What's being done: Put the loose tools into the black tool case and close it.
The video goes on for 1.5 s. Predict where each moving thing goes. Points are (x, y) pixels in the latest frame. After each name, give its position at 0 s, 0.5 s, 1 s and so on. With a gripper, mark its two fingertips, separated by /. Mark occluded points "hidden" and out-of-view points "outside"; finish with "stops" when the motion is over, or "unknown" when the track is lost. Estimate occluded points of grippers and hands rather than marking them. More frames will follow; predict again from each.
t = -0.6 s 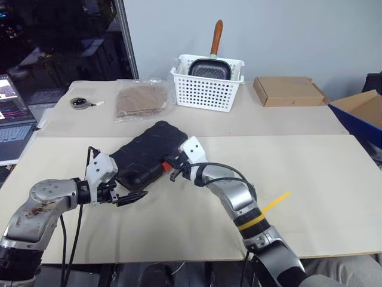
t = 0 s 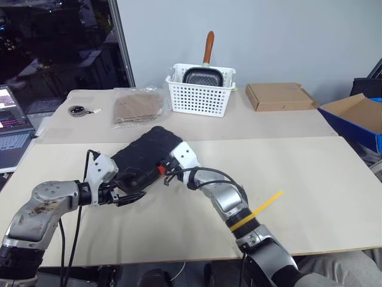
left gripper: (135, 175)/(146, 193) (132, 175)/(144, 195) (128, 177)/(142, 197) (125, 178)/(139, 200)
right gripper: (159, 161)/(161, 166) (177, 163)/(175, 173) (198, 166)/(192, 182) (220, 169)/(209, 191)

